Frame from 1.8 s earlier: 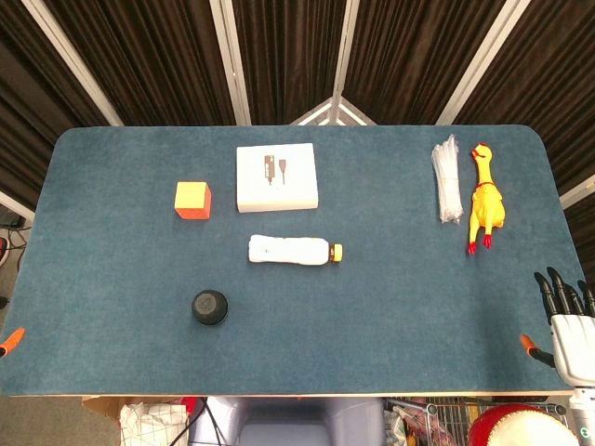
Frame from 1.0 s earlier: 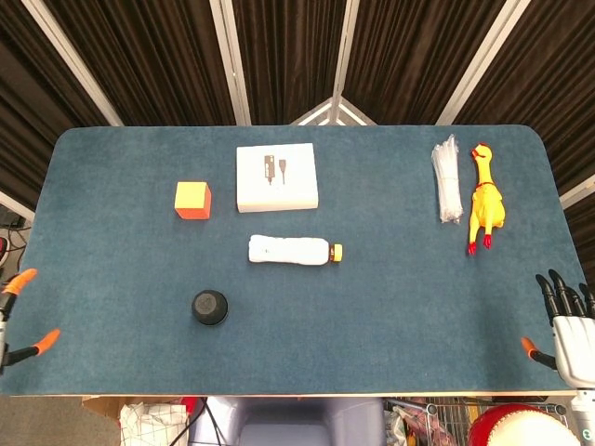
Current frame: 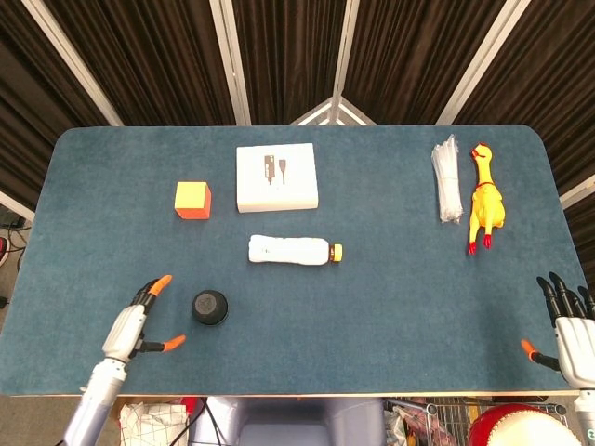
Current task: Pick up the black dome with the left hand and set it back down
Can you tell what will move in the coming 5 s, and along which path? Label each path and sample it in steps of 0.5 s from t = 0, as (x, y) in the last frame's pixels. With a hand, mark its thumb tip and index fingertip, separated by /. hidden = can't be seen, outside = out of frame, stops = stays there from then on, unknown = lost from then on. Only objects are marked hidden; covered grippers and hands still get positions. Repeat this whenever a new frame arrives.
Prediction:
black dome lid: (210, 307) (210, 307) (210, 307) (210, 307) (210, 309) (206, 305) (175, 277) (140, 276) (234, 302) (139, 278) (142, 286)
black round base with dice: (211, 308) (211, 308) (211, 308) (211, 309) (211, 310) (207, 306) (177, 278) (143, 278) (235, 303) (141, 279) (144, 287)
left robot hand: (185, 337)/(171, 276) (199, 334)/(187, 274) (212, 332)/(200, 273) (214, 333)/(203, 274) (214, 331)/(202, 272) (210, 325)/(196, 266) (183, 299)/(161, 238) (148, 300)/(130, 238) (238, 325)/(231, 267) (148, 301)/(126, 240) (150, 311)/(132, 246)

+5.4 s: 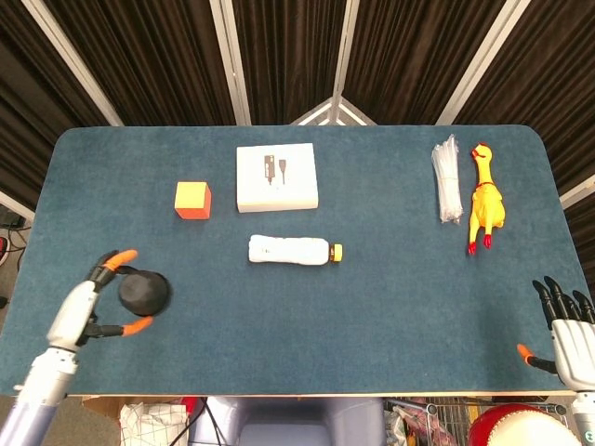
black dome lid: (144, 293) (170, 295) (122, 289) (153, 294) (139, 283) (166, 296) (151, 284) (155, 277) (170, 275) (175, 275) (175, 275)
black round base with dice: (147, 294) (172, 296) (126, 290) (156, 295) (142, 284) (170, 297) (154, 285) (157, 278) (171, 276) stops
left robot hand: (152, 319)/(137, 252) (176, 320)/(164, 255) (132, 315)/(117, 252) (160, 320)/(153, 264) (147, 307)/(138, 258) (173, 324)/(170, 267) (157, 307)/(150, 261) (162, 298)/(152, 257) (178, 297)/(168, 251) (184, 298)/(173, 245) (180, 297)/(168, 244)
right robot hand: (518, 345)/(534, 281) (516, 344)/(531, 281) (513, 347)/(527, 284) (515, 349)/(528, 286) (513, 349)/(527, 286) (509, 350)/(521, 288) (511, 347)/(525, 284) (514, 348)/(528, 285) (514, 349)/(528, 286) stops

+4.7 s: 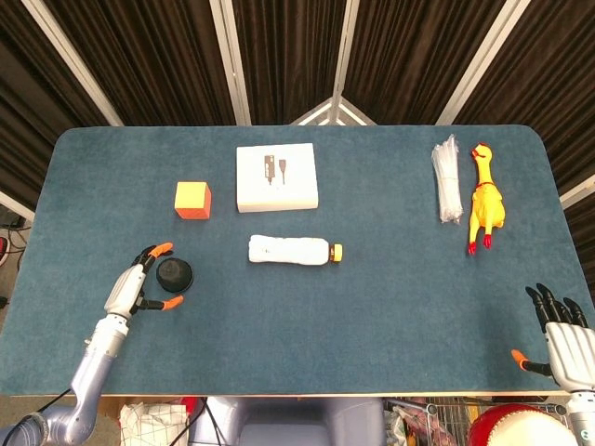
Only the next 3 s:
black dome lid: (175, 275) (175, 275) (175, 275) (174, 274) (182, 272) (212, 274) (221, 279)
left robot hand: (183, 297)/(172, 244) (178, 295)/(166, 243) (176, 287)/(166, 244) (176, 284)/(170, 248) (184, 282)/(179, 248) (212, 286)/(209, 250) (221, 295)/(218, 248)

